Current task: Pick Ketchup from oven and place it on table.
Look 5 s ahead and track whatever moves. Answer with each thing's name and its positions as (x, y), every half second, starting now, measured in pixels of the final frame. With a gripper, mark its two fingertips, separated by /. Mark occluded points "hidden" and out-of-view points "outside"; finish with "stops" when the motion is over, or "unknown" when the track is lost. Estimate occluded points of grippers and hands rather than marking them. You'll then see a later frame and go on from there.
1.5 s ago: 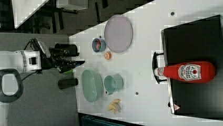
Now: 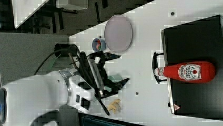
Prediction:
red ketchup bottle: (187, 72) (188, 71) (189, 71) (171, 66) (140, 59) (116, 54) (117, 60) (118, 66) (124, 70) (134, 72) (136, 73)
robot gripper: (121, 56)/(130, 79) (146, 59)/(152, 79) (171, 62)/(174, 79) (164, 58)/(167, 74) (135, 51)/(140, 67) (112, 46)/(119, 62) (114, 53)/(121, 66) (116, 61)/(123, 70) (120, 62)/(127, 71) (126, 59)/(132, 71) (98, 50)/(107, 61)

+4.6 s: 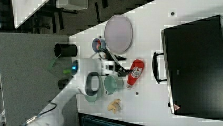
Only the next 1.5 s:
robot gripper: (126, 59)/(133, 71) (95, 49)/(104, 60) (86, 54)/(94, 67) (76, 59)/(84, 74)

